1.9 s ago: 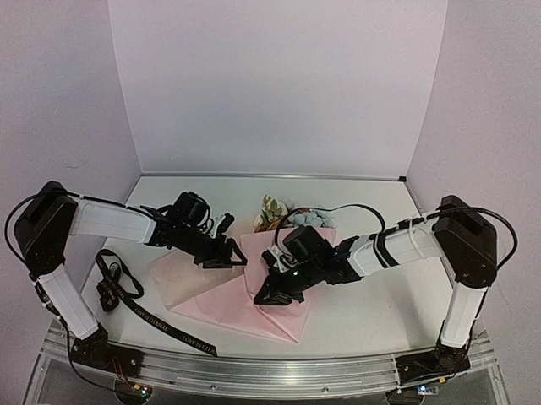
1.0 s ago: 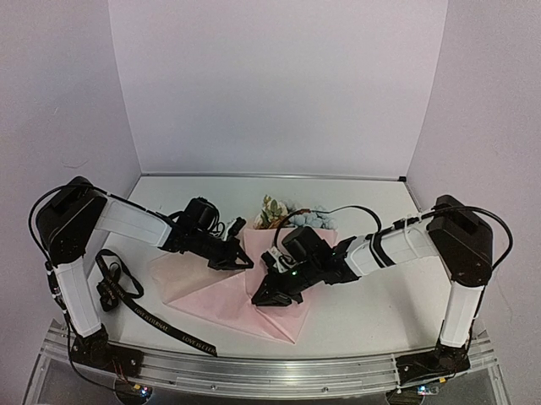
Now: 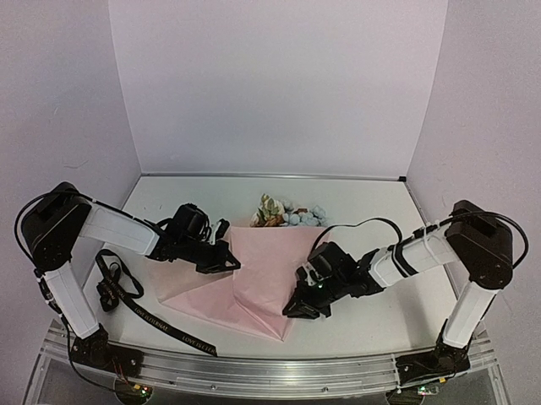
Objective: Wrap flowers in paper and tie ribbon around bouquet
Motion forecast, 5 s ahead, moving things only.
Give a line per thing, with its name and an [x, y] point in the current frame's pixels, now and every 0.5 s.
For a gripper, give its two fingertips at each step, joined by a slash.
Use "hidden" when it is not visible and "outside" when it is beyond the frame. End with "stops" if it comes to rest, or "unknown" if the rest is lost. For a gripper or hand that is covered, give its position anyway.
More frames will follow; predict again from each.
pink wrapping paper: [245, 277] [244, 277] [244, 277] [243, 276] [243, 275] [243, 275] [241, 272] [242, 265] stops
bunch of artificial flowers: [286, 240] [285, 239] [285, 239] [284, 238] [282, 237] [281, 237] [279, 235] [278, 228] stops
left gripper: [241, 265]/[239, 268] [241, 266]/[239, 270] [240, 268]/[239, 271] [240, 268]/[239, 272] [241, 268]/[240, 272] [241, 269]/[239, 272] [239, 269]/[237, 272] [238, 260]/[236, 263] [238, 255]/[236, 259] [236, 256]/[235, 259] [229, 262]/[225, 266]
right gripper: [282, 312]/[287, 316] [293, 292]/[297, 296] [303, 272]/[307, 276] [303, 266]/[307, 271] [291, 276]/[295, 281] [274, 303]/[279, 307] [260, 317]/[265, 321] [262, 307]/[266, 312] [259, 298]/[263, 302] [250, 295]/[254, 299] [248, 297]/[253, 301]

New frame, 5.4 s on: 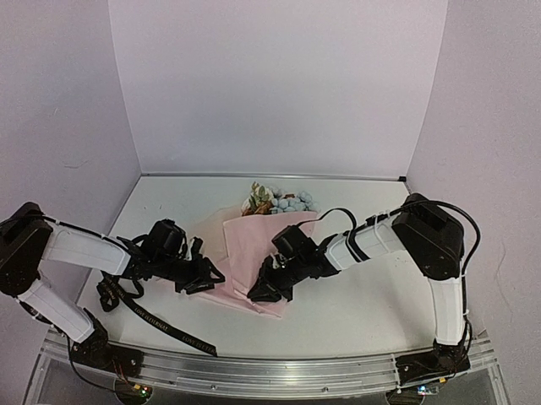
left gripper: [225, 278]/[215, 287] [207, 280]/[197, 288] [189, 282]/[178, 290] [170, 275]/[161, 285] [165, 281]/[157, 292] [168, 282]/[165, 288] [167, 280]/[163, 286] [169, 277]/[160, 289] [170, 273]/[160, 286] [171, 270]/[162, 280] [168, 273]/[166, 276]
right gripper: [247, 296]/[252, 300] [246, 296]/[251, 300] [246, 296]/[250, 300] [245, 296]/[249, 300] [243, 295]/[247, 299] [242, 294]/[246, 298] [238, 290]/[243, 294] [232, 284]/[236, 289] [230, 282]/[235, 286] [222, 274]/[227, 279] [223, 279]/[227, 284]

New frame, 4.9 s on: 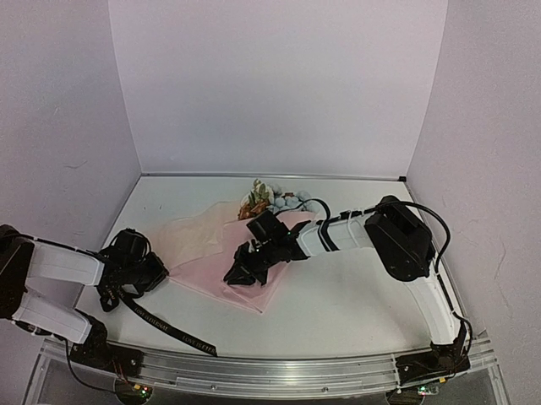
pink wrapping paper: [234, 254] [236, 253] [243, 252] [246, 252] [241, 262] [240, 264] [240, 265] [240, 265] [240, 265] [239, 265] [245, 259]
bunch of artificial flowers: [271, 222] [272, 222] [274, 224] [279, 227] [282, 230] stops
left gripper: [168, 273]/[166, 277] [171, 267]/[169, 269] [187, 244]/[185, 248] [195, 242]/[193, 246] [192, 270]/[177, 282] [190, 279]/[180, 288] [188, 280]/[184, 285] [187, 281]/[185, 284] [186, 282]/[184, 285] [187, 280]/[185, 283] [200, 262]/[198, 265]
right gripper: [223, 279]/[227, 283] [224, 281]/[228, 285] [227, 284]/[231, 288] [231, 290]/[237, 293] [233, 296]/[240, 299] [231, 305]/[242, 305] [229, 312]/[243, 309] [227, 314]/[237, 311] [222, 312]/[226, 313] [218, 308]/[223, 309] [231, 305]/[240, 304]

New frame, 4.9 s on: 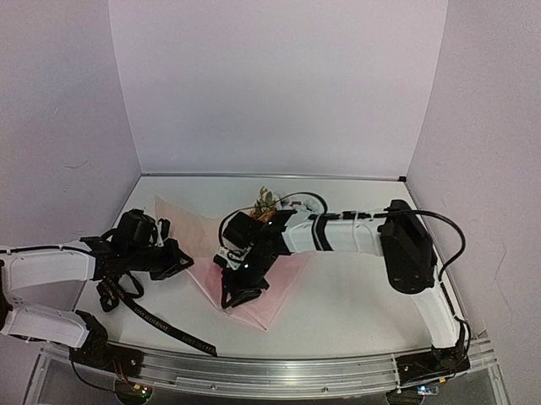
pink wrapping paper: [243, 259] [260, 261] [273, 263] [279, 264] stops
left gripper: [194, 262]/[192, 265] [240, 263]/[239, 266] [277, 267]/[275, 271] [297, 274]/[294, 278] [303, 279]/[301, 283] [309, 286]/[307, 290] [311, 291]/[308, 295] [311, 292]/[309, 295] [311, 291]/[309, 295] [304, 292]/[301, 295] [281, 294]/[279, 297]
right gripper: [223, 307]/[232, 306] [279, 289]/[290, 293] [304, 270]/[315, 277] [304, 252]/[316, 261] [309, 235]/[323, 248] [313, 223]/[328, 239] [314, 220]/[329, 236] [317, 207]/[334, 224] [313, 211]/[324, 219] [312, 219]/[318, 220] [318, 227]/[325, 228]

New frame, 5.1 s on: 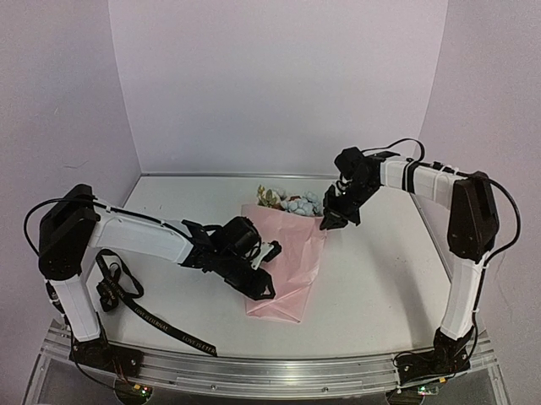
pink wrapping paper: [281, 262] [281, 262] [281, 262] [280, 262] [280, 262] [278, 268] [275, 277] stops
bunch of artificial flowers: [286, 230] [287, 230] [287, 230] [287, 230] [287, 230] [284, 235] [281, 242] stops
left gripper: [276, 294]/[273, 298] [278, 300]/[276, 305] [281, 300]/[278, 305] [280, 294]/[277, 298] [257, 263]/[255, 267] [249, 267]/[247, 270] [246, 279]/[244, 283] [241, 273]/[238, 277] [256, 300]/[253, 304] [259, 302]/[256, 306] [257, 314]/[255, 317]
right gripper: [320, 229]/[326, 230] [320, 235]/[334, 240] [308, 271]/[325, 278] [308, 281]/[316, 284] [308, 282]/[315, 284] [308, 289]/[313, 291] [307, 298]/[312, 300] [307, 302]/[311, 304] [311, 302]/[321, 304] [305, 290]/[312, 292] [300, 299]/[305, 301]

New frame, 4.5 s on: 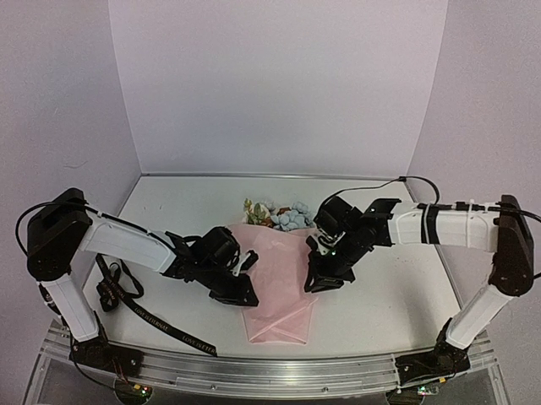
left gripper: [259, 302]/[256, 306] [257, 314]/[255, 317] [255, 313]/[251, 317] [253, 295]/[245, 300] [248, 274]/[240, 280] [243, 252]/[236, 258] [237, 229]/[231, 236] [228, 212]/[220, 220] [218, 216]/[207, 227] [234, 244]/[223, 252] [210, 253]/[195, 263]
right gripper: [305, 290]/[312, 292] [300, 299]/[305, 301] [297, 305]/[301, 307] [297, 305]/[301, 307] [296, 305]/[301, 307] [296, 305]/[300, 307] [295, 305]/[299, 307] [294, 303]/[301, 305] [298, 294]/[308, 296] [304, 301]/[312, 302] [305, 300]/[319, 302]

